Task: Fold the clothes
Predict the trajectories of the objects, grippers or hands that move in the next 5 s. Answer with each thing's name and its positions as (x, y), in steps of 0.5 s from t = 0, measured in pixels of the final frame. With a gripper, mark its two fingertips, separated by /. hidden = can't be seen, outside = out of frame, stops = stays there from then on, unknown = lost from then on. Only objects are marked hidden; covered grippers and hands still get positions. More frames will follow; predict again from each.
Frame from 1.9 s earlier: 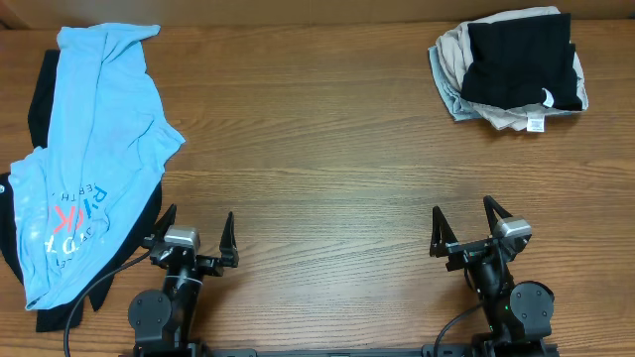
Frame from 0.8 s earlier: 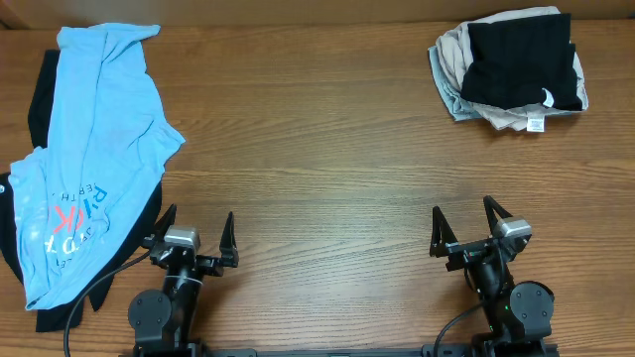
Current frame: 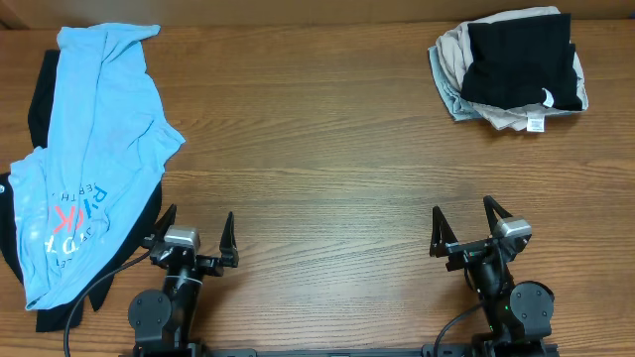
light blue T-shirt: (93, 161) (93, 161) (93, 161) (93, 161) (93, 161) (93, 161) (93, 161) (93, 161) (93, 161) (92, 159) (110, 139)
robot's left gripper: (177, 206)/(230, 213) (177, 206)/(230, 213) (183, 200)/(236, 213) (155, 182)/(217, 193) (145, 126)/(204, 131) (138, 117)/(186, 115) (154, 139)/(179, 137) (159, 144)/(177, 142) (173, 142)/(174, 142) (162, 118)/(162, 118) (200, 69)/(201, 69)
robot's right gripper: (436, 208)/(484, 198) (436, 208)/(484, 198) (438, 205)/(489, 190) (458, 190)/(516, 170) (437, 117)/(491, 112) (385, 115)/(413, 115) (382, 122)/(406, 123) (382, 123)/(405, 124) (384, 126)/(404, 127) (387, 127)/(404, 128) (431, 106)/(447, 111)

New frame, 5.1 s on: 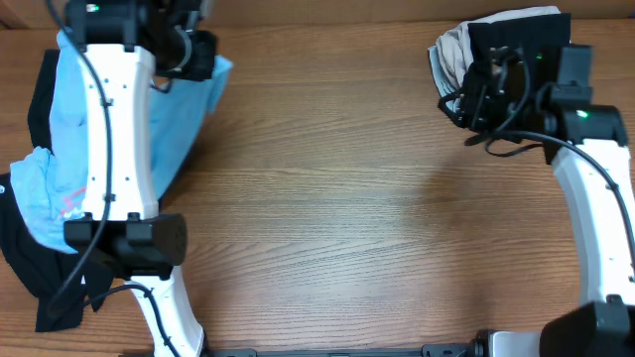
light blue T-shirt: (113, 135) (164, 119) (252, 124) (308, 146) (310, 151) (310, 151) (310, 151) (312, 151) (342, 155) (375, 164) (378, 166)
robot's left gripper: (220, 65)/(220, 65) (339, 77)/(339, 77) (453, 110)/(453, 110) (486, 100)/(523, 134) (211, 4)/(263, 4) (159, 24)/(214, 18) (161, 42)/(214, 37) (167, 51)/(218, 52) (172, 63)/(221, 65) (183, 66)/(228, 70) (195, 59)/(234, 61)
robot's right gripper: (442, 105)/(458, 111) (509, 109)/(525, 120) (559, 119)/(576, 135) (577, 123)/(595, 143) (446, 119)/(471, 124) (329, 207)/(358, 197) (350, 200)/(380, 193) (392, 191)/(423, 194) (428, 190)/(456, 203) (485, 192)/(507, 217) (482, 161)/(512, 178)

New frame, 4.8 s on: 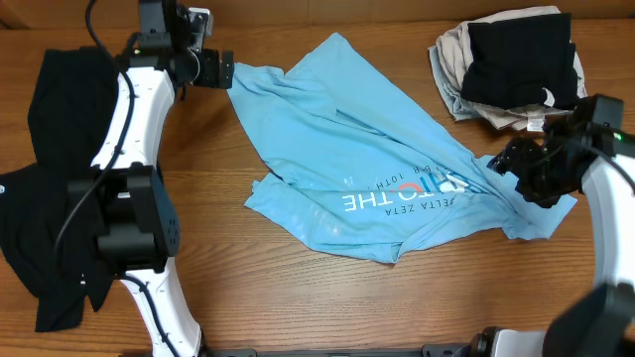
light blue T-shirt: (378, 166) (378, 166) (378, 166) (377, 166) (306, 157) (262, 154) (263, 156) (262, 156) (284, 154) (300, 152) (301, 153)
robot's left gripper: (190, 61)/(233, 66) (215, 84)/(247, 83) (223, 71)/(251, 70) (237, 80)/(237, 80) (124, 53)/(124, 53) (104, 47)/(104, 47) (106, 52)/(107, 52) (101, 58)/(101, 58) (117, 89)/(117, 89) (154, 112)/(154, 112) (152, 104)/(152, 104)
robot's right gripper: (488, 165)/(516, 186) (469, 160)/(500, 174) (466, 160)/(497, 173) (469, 156)/(496, 167) (428, 157)/(454, 162) (359, 201)/(384, 199) (351, 196)/(382, 191) (374, 185)/(375, 185) (432, 115)/(432, 115) (405, 118)/(431, 121) (271, 212)/(296, 197)

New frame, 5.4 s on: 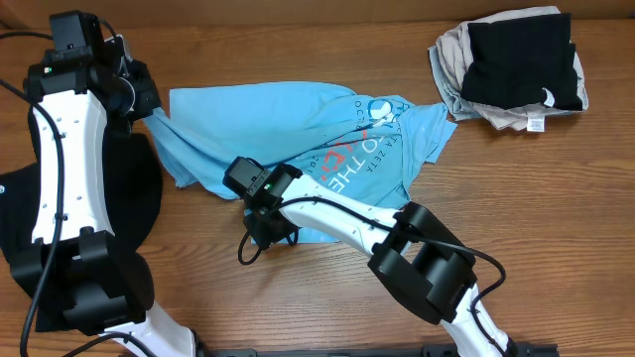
light blue T-shirt: (301, 153) (301, 153) (301, 153) (301, 153) (301, 153) (301, 153) (301, 153) (301, 153) (308, 109) (324, 115) (312, 268)
robot's left gripper: (150, 103)/(150, 103) (147, 104)/(147, 104) (144, 109)/(144, 109) (140, 109)/(140, 109) (137, 110)/(137, 110) (136, 109)/(137, 109) (136, 108)/(136, 108) (137, 111)/(137, 111) (89, 57)/(89, 57) outside outside
robot's right gripper: (263, 239)/(282, 228) (254, 239)/(270, 229) (260, 239)/(268, 235) (251, 244)/(269, 233) (265, 236)/(266, 235) (265, 237)/(282, 228) (267, 237)/(282, 228) (283, 230)/(283, 230) (433, 58)/(433, 58) outside outside

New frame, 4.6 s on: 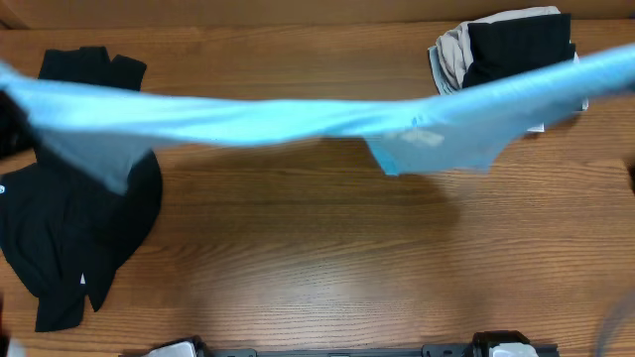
light blue T-shirt: (327, 119) (308, 305) (291, 227) (283, 162) (294, 168) (296, 183) stops
robot's left gripper: outside outside (7, 66)/(7, 66) (97, 32)/(97, 32) (131, 86)/(131, 85) (128, 122)/(128, 122) (105, 132)/(155, 119) (41, 134)/(116, 108) (131, 254)/(181, 225) (114, 273)/(131, 245) (123, 264)/(130, 247)
robot's right gripper: outside outside (592, 27)/(593, 27) (457, 10)/(457, 10) (438, 68)/(438, 68) (441, 136)/(441, 136) (433, 147)/(451, 151) (476, 154)/(503, 157) (430, 219)/(453, 225) (421, 224)/(447, 231) (420, 224)/(448, 232)

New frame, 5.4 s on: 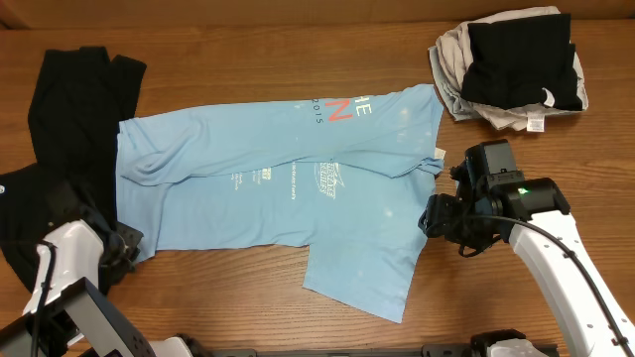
light blue T-shirt: (295, 186) (295, 186) (295, 186) (295, 186) (295, 186) (290, 181) (281, 170) (282, 158) (289, 148) stops
robot's left gripper: (128, 260)/(128, 260) (104, 234)/(104, 234) (107, 227)/(107, 227) (107, 227)/(107, 227) (107, 227)/(108, 226) (102, 222)/(102, 222) (99, 224)/(99, 224) (82, 200)/(82, 199) (73, 138)/(73, 138) (117, 141)/(117, 141) (103, 157)/(143, 132)
robot's right gripper: (420, 225)/(448, 233) (414, 240)/(441, 248) (380, 277)/(404, 280) (381, 306)/(405, 311) (389, 312)/(408, 317) (397, 294)/(397, 294) (439, 248)/(439, 248) (427, 149)/(427, 149) (425, 108)/(425, 108) (419, 107)/(423, 108) (404, 115)/(448, 123)

